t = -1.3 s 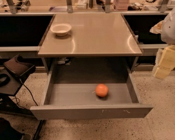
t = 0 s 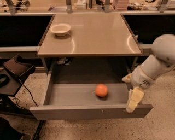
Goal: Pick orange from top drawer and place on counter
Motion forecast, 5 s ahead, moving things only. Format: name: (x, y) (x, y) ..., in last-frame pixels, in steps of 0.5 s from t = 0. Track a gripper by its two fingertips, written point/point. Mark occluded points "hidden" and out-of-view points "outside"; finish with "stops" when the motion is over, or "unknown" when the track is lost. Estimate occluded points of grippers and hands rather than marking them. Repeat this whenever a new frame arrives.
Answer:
robot gripper: (129, 111)/(122, 80) (128, 112)/(121, 83) (124, 107)/(122, 78) (118, 98)/(123, 71) (115, 96)/(123, 70) (111, 97)/(121, 72) (109, 97)/(119, 74) (103, 101)/(111, 79) (100, 102)/(109, 81) (96, 99)/(105, 79) (95, 98)/(104, 79)

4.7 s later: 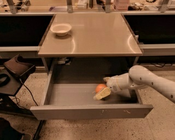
orange: (102, 90) (102, 90) (102, 90) (104, 82) (106, 73) (106, 50) (99, 30) (94, 27) (96, 29) (100, 35) (100, 37)
robot gripper: (94, 98)/(104, 79) (95, 97)/(103, 80) (94, 93)/(99, 83) (96, 85)/(100, 75) (98, 77)/(101, 66) (97, 53)/(100, 42) (90, 33)/(94, 23) (85, 27)/(90, 20) (87, 29)/(92, 23) (92, 34)/(97, 29) (92, 36)/(97, 31)

